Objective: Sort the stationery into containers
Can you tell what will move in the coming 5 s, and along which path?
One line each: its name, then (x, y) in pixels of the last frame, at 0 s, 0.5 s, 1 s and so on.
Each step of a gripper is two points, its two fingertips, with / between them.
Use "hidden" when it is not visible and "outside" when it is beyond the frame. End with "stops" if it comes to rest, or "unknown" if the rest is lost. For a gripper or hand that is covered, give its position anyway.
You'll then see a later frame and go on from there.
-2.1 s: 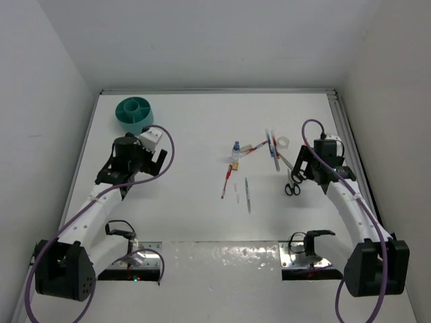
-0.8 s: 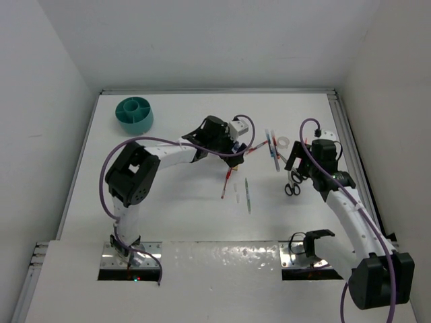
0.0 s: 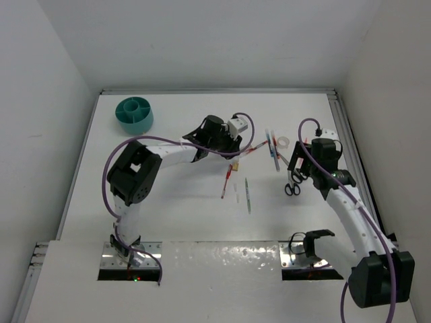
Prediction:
small clear bottle with blue cap: (236, 151) (219, 99) (138, 88) (129, 104) (132, 106) (133, 106) (133, 106) (133, 106) (133, 106) (133, 106) hidden
red pen: (226, 182) (226, 182) (226, 182) (226, 182) (226, 182) (226, 182) (226, 182) (226, 182) (223, 180) (194, 141) (149, 78)
robot's left gripper: (235, 147)/(239, 151) (214, 89)/(219, 92) (126, 80)/(132, 80) (125, 96)/(131, 96) (126, 97)/(135, 97) (131, 79)/(148, 81) (223, 142)/(232, 147) (224, 166)/(233, 172) (224, 168)/(227, 169) (209, 160)/(210, 160) (144, 61)/(145, 61)
robot's right gripper: (293, 162)/(317, 168) (287, 148)/(310, 153) (255, 117)/(277, 120) (247, 124)/(268, 125) (250, 126)/(272, 128) (261, 125)/(284, 127) (278, 159)/(294, 163) (282, 177)/(298, 182) (286, 183)/(302, 188) (288, 177)/(304, 183) (269, 149)/(284, 152)

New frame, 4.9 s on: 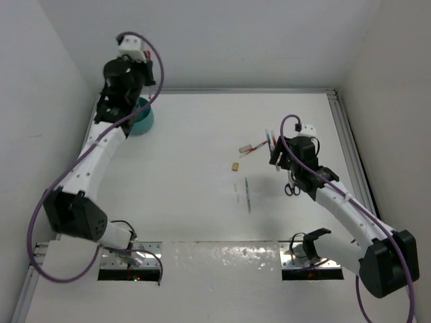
red pen: (149, 74) (148, 95) (145, 99) (147, 100) (147, 110) hidden hidden (148, 110) stops
robot's left gripper: (151, 63)/(152, 63) (147, 86)/(148, 86) (144, 86)/(145, 86) (145, 92)/(146, 92) (143, 97)/(149, 98) (138, 90)/(153, 94) (184, 102)/(191, 106) (165, 131)/(177, 133) (156, 138)/(170, 138) stops
robot's right gripper: (273, 153)/(288, 157) (255, 134)/(270, 136) (241, 123)/(256, 124) (238, 124)/(252, 124) (238, 123)/(254, 122) (240, 128)/(258, 126) (264, 179)/(269, 178) (245, 196)/(252, 194) (237, 201)/(243, 199) (238, 199)/(239, 199) (237, 200)/(240, 199)

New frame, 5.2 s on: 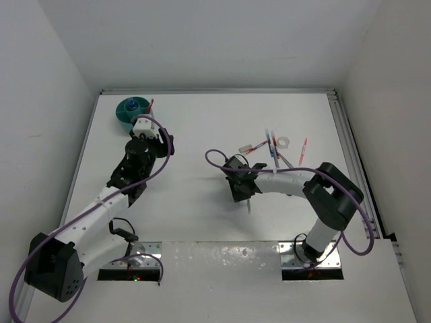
clear pen cap: hidden (230, 155) (223, 153) (218, 152) (233, 149) (246, 146) hidden hidden hidden hidden hidden
robot's left gripper: (155, 136)/(170, 135) (187, 135)/(196, 140) (212, 145)/(214, 153) (214, 150)/(215, 154) (215, 146)/(216, 155) (214, 136)/(221, 140) (244, 166)/(249, 169) (245, 173)/(251, 176) (250, 192)/(256, 195) (243, 197)/(249, 200) (247, 198)/(248, 198)
robot's right gripper: (238, 199)/(238, 199) (233, 164)/(233, 164) (222, 151)/(222, 151) (219, 154)/(219, 154) (219, 153)/(219, 153) (261, 153)/(261, 153) (290, 168)/(290, 168) (290, 175)/(290, 175) (289, 182)/(289, 182) (288, 187)/(288, 187) (290, 188)/(290, 188)

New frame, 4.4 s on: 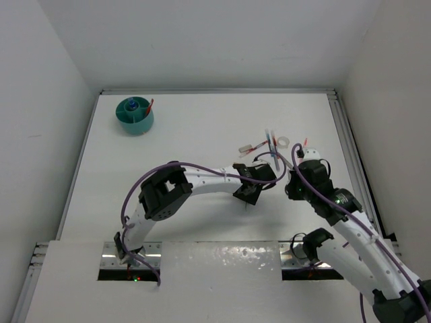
thin green pen: (247, 193) (251, 194) (246, 186) (213, 152) (189, 145) (197, 163) (199, 164) (201, 164) stops
clear pen cap: hidden hidden hidden (267, 171) (242, 179) (228, 180) (225, 181) (223, 181) stops
robot's left gripper: (243, 197)/(249, 200) (247, 198)/(248, 199) (250, 194)/(250, 194) (206, 150)/(206, 150) (183, 142)/(183, 143) (192, 159)/(192, 159) (195, 161)/(195, 161) stops
robot's right gripper: (288, 187)/(288, 187) (289, 188)/(289, 188) (290, 175)/(290, 175) (266, 175)/(266, 175) (244, 181)/(244, 181) (231, 182)/(231, 182) (224, 180)/(224, 180) stops

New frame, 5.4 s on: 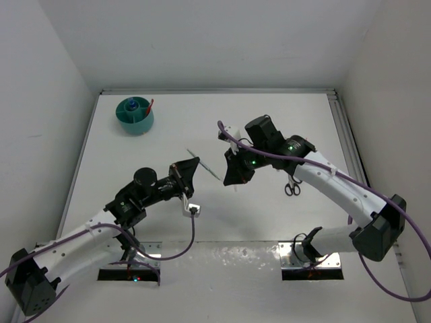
thin green pen: (203, 164) (206, 164) (207, 162) (205, 158) (205, 158) (205, 158) (206, 160) (209, 162) (211, 164) (212, 169) (213, 175)
clear pen cap: (222, 180) (223, 182) (223, 180) (224, 178) (224, 178) (224, 177) (223, 177) (222, 177) (222, 180) (222, 185) (223, 190)
robot's left gripper: (199, 160)/(199, 160) (202, 159)/(201, 159) (202, 157)/(202, 157) (200, 153)/(200, 153) (200, 153)/(200, 153) (200, 154)/(200, 154) (202, 155)/(202, 155) (205, 158)/(205, 158) (209, 160)/(209, 160) (210, 166)/(210, 166) (209, 166)/(209, 166)

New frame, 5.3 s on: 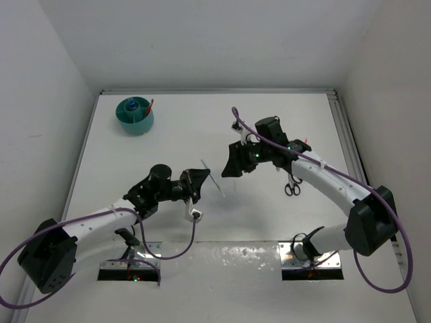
thin green pen: (213, 178) (211, 176) (211, 174) (211, 172) (211, 169) (213, 166) (212, 165) (212, 165) (211, 163) (211, 164) (215, 168)
clear pen cap: (223, 193) (221, 191) (221, 188) (222, 186) hidden hidden (223, 176) (223, 176) (221, 176) (222, 175) (227, 179)
robot's left gripper: (209, 172)/(209, 172) (207, 171)/(207, 171) (206, 169)/(206, 169) (206, 167)/(206, 167) (208, 163)/(207, 163) stops
robot's right gripper: (222, 174)/(230, 170) (226, 174)/(233, 169) (218, 180)/(227, 173) (216, 185)/(223, 180) (218, 185)/(225, 180) (218, 186)/(229, 177) (221, 182)/(224, 180) (222, 181)/(222, 181) (221, 179)/(221, 179) (219, 177)/(220, 177) (221, 160)/(235, 149)

